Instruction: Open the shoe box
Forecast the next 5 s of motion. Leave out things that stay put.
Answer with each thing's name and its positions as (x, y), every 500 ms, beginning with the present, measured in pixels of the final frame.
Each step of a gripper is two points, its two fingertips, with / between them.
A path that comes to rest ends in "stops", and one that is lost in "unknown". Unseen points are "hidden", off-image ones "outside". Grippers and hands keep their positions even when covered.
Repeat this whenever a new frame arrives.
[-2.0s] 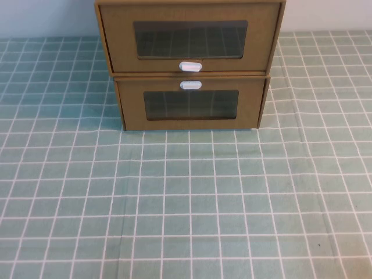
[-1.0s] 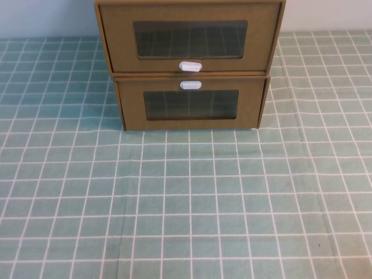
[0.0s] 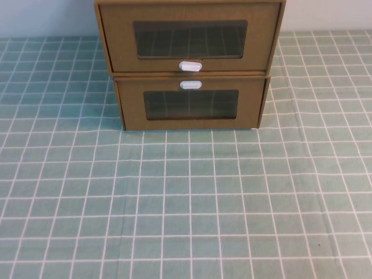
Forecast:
brown cardboard shoe box drawer with window and white handle: (191, 38) (191, 38) (191, 39) (192, 40) (193, 42) (195, 44) (197, 46) stops
right gripper: outside outside outside (297, 32)/(299, 42) (266, 48)/(266, 60) (227, 67)/(225, 84) (204, 75)/(201, 92) (197, 68)/(194, 86) (195, 70)/(192, 84) (191, 68)/(190, 80) (191, 67)/(190, 78)

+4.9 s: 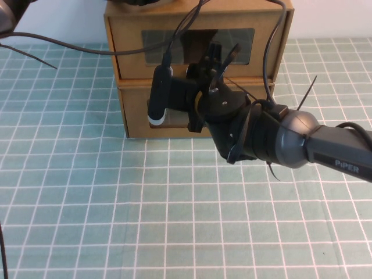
brown cardboard shoe box drawer with window and white handle: (199, 44) (200, 46) (199, 51) (200, 66) (204, 76) (211, 79) (216, 80) stops
left gripper: (151, 1)/(145, 3) (149, 0)/(143, 3) outside outside outside outside outside outside (40, 30)/(44, 36) (26, 133)/(32, 139) (35, 178)/(44, 184)
right gripper: (191, 66)/(190, 77) (192, 72)/(191, 81) (192, 87)/(191, 95) (193, 118)/(191, 127) (193, 132)/(189, 143) (193, 118)/(183, 139) (177, 90)/(161, 119) (285, 34)/(275, 48) (345, 121)/(341, 131) (362, 192)/(359, 201) (361, 197)/(358, 206)

